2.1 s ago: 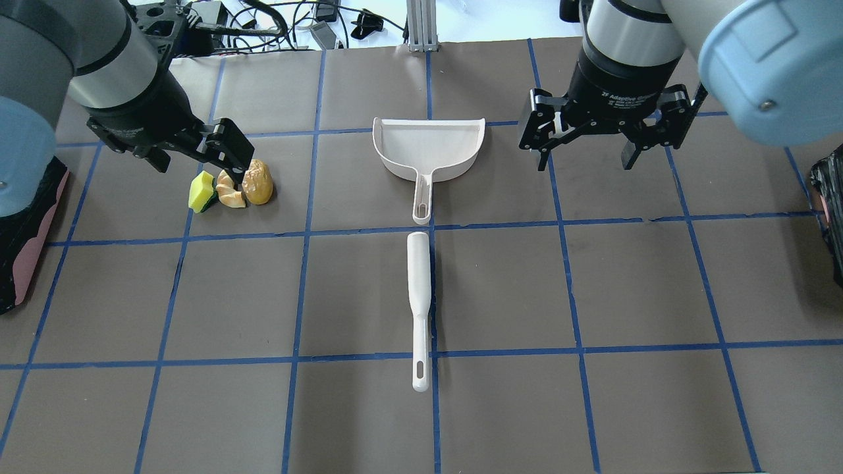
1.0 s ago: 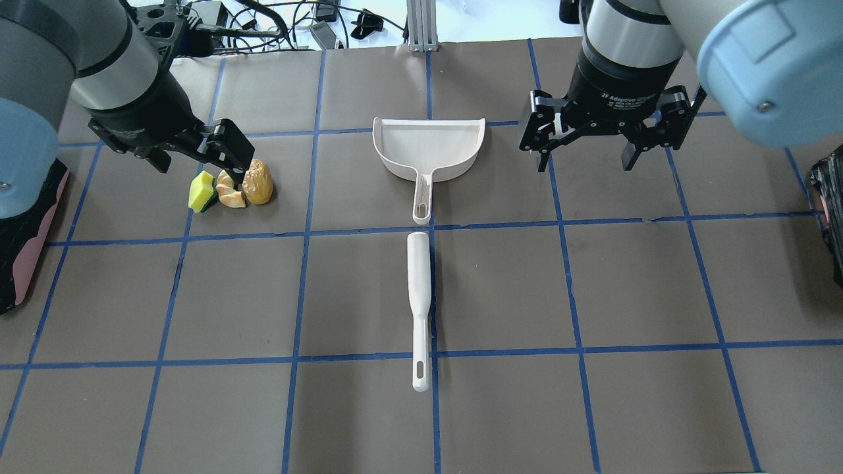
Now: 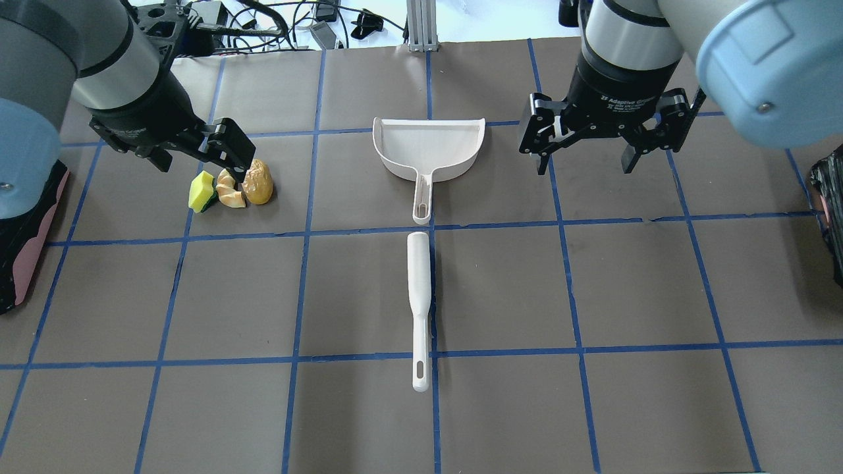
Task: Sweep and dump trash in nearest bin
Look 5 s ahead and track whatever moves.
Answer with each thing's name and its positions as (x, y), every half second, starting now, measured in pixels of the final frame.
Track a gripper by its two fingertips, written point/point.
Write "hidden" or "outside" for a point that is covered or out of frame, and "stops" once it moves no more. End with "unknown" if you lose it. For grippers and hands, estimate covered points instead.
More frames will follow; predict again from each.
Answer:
white hand brush: (419, 307) (419, 307) (419, 307) (419, 307) (419, 307) (419, 307) (419, 307) (424, 306) (431, 306) (448, 310) (461, 310)
robot's left gripper: (173, 167)/(241, 176) (183, 157)/(249, 164) (211, 134)/(272, 138) (267, 113)/(321, 116) (334, 131)/(385, 133) (368, 166)/(418, 166) (396, 196)/(442, 196) (404, 201)/(447, 202) (408, 203)/(446, 203) (416, 203)/(436, 203) (415, 207)/(432, 208)
robot's right gripper: (543, 169)/(621, 168) (537, 186)/(614, 185) (469, 266)/(540, 260) (393, 348)/(451, 350) (385, 369)/(434, 370) (398, 372)/(444, 372) (406, 378)/(444, 378) (414, 377)/(432, 378) stops

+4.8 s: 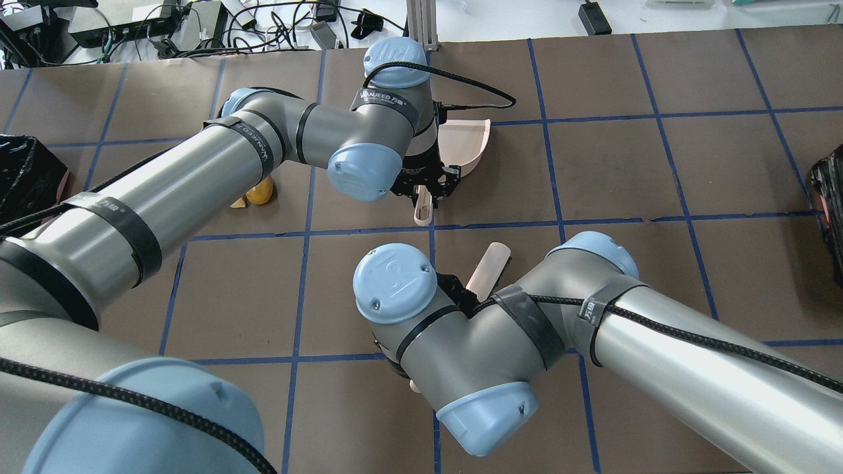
white dustpan: (432, 153) (421, 149) (382, 136) (344, 129) (289, 136) (227, 150) (167, 164) (121, 167) (116, 172) (125, 181) (129, 192)
white hand brush: (461, 312) (460, 307) (457, 300) (450, 288) (430, 264) hidden hidden hidden hidden hidden (244, 211)
robot's left gripper: (417, 205)/(434, 205) (397, 207)/(414, 209) (337, 182)/(353, 186) (278, 168)/(291, 178) (219, 168)/(228, 180) (134, 172)/(138, 186) (61, 169)/(60, 184) (19, 160)/(15, 174) (23, 159)/(18, 173) (34, 167)/(29, 181) (39, 181)/(35, 195)
robot's right gripper: (417, 374)/(431, 383) (418, 367)/(432, 377) (415, 361)/(428, 371) (406, 350)/(419, 360) (386, 324)/(400, 333) (353, 292)/(366, 301) (318, 269)/(330, 277) (276, 255)/(287, 263) (240, 250)/(251, 257) (223, 259)/(235, 267) (219, 261)/(230, 268)

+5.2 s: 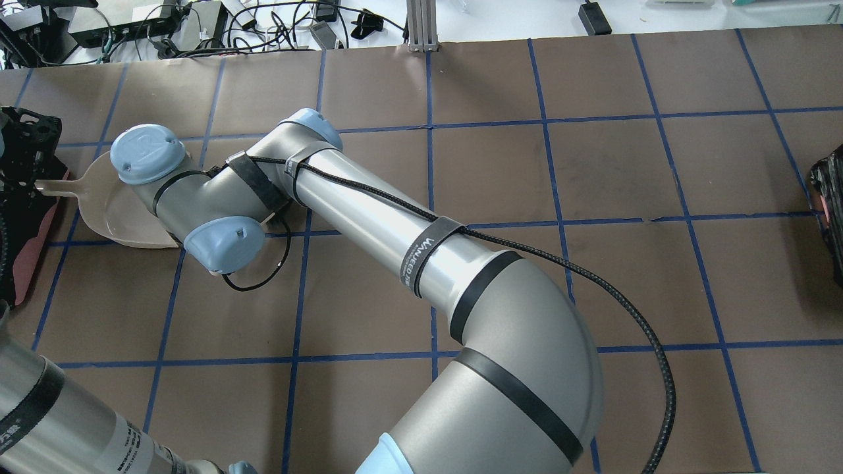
white dustpan: (130, 198) (135, 199) (143, 200) (147, 199) (149, 198) (151, 198) (151, 198) (150, 193) (134, 177) (87, 152) (27, 143)
white hand brush: (244, 211) (238, 211) (231, 211) (216, 212) (198, 214) (182, 216) (201, 213) (258, 224) (333, 249) (396, 279) (424, 291)
yellow sponge: hidden hidden hidden hidden hidden hidden (132, 209) (129, 204) (111, 189) (75, 171) hidden
small croissant: hidden hidden (209, 165) hidden hidden hidden hidden hidden (147, 154) (102, 130) (36, 118)
golden brown bread roll: hidden hidden hidden hidden hidden hidden hidden (159, 204) (143, 187) (94, 166) (22, 161)
robot's left gripper: (41, 184)/(37, 197) (48, 185)/(43, 198) (56, 185)/(51, 199) (67, 182)/(61, 195) (67, 181)/(61, 195) (68, 181)/(62, 194) (69, 181)/(64, 195) (68, 181)/(63, 194) (48, 162)/(44, 177) outside outside
robot's right gripper: (218, 262)/(230, 268) (209, 267)/(222, 271) (207, 270)/(221, 271) (196, 266)/(211, 266) (181, 271)/(196, 270) (169, 280)/(185, 280) (196, 278)/(212, 278) (244, 298)/(259, 299) (324, 320)/(340, 321) (388, 354)/(404, 355) (408, 362)/(425, 365)

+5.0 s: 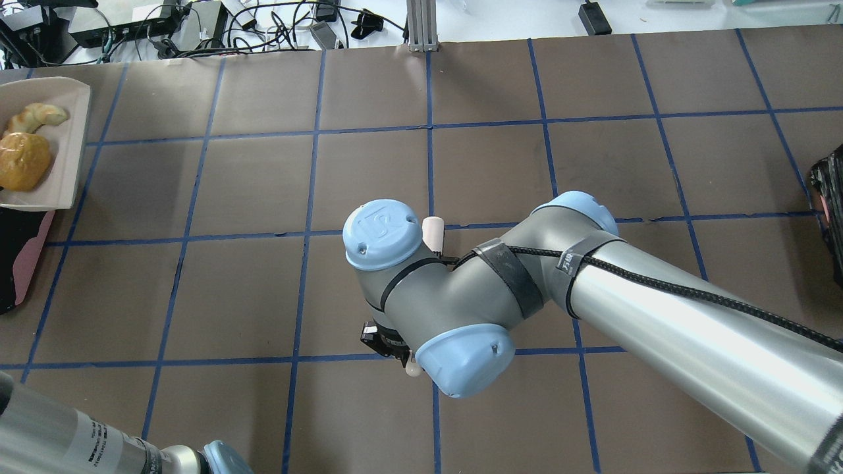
white dustpan: (29, 144) (7, 138) hidden hidden hidden hidden hidden hidden hidden (8, 82) (32, 62)
small croissant: (36, 118) hidden hidden hidden hidden hidden (6, 187) (8, 183) stops
robot's right gripper: (408, 362)/(424, 364) (411, 366)/(427, 369) (410, 365)/(426, 368) (407, 363)/(423, 366) (411, 368)/(427, 370) (409, 365)/(429, 368) (394, 356)/(443, 363) (393, 309)/(450, 312) (412, 254)/(478, 254) (495, 183)/(568, 181) (577, 145)/(652, 143)

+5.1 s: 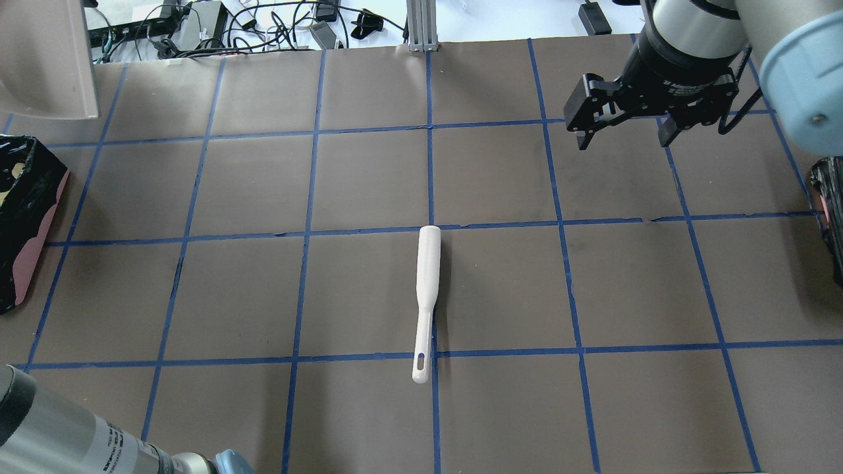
white dustpan: (40, 55) (121, 39) (185, 26) (248, 25) (302, 41) (362, 71) (401, 100) (417, 126) (418, 139) stops
robot's left gripper: outside (24, 54)/(31, 71) (97, 56)/(108, 70) (167, 66)/(180, 77) (240, 88)/(256, 95) (317, 124)/(334, 128) (376, 159)/(393, 160) (394, 178)/(411, 178) (396, 189)/(414, 188) (401, 191)/(418, 190) (408, 192)/(425, 191)

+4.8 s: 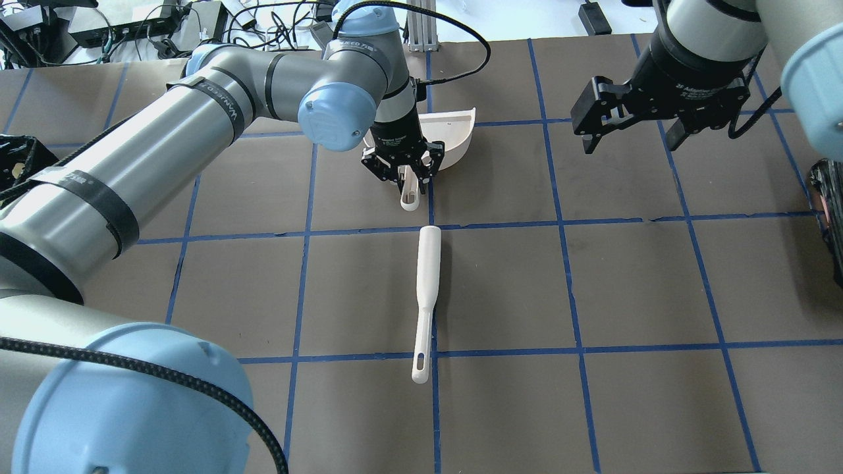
robot's left gripper: (405, 192)/(422, 191) (412, 192)/(429, 191) (415, 191)/(432, 190) (406, 187)/(442, 185) (384, 167)/(433, 168) (336, 154)/(387, 151) (250, 143)/(308, 145) (189, 142)/(257, 146) (174, 150)/(244, 151) (175, 157)/(244, 158) (176, 163)/(244, 163)

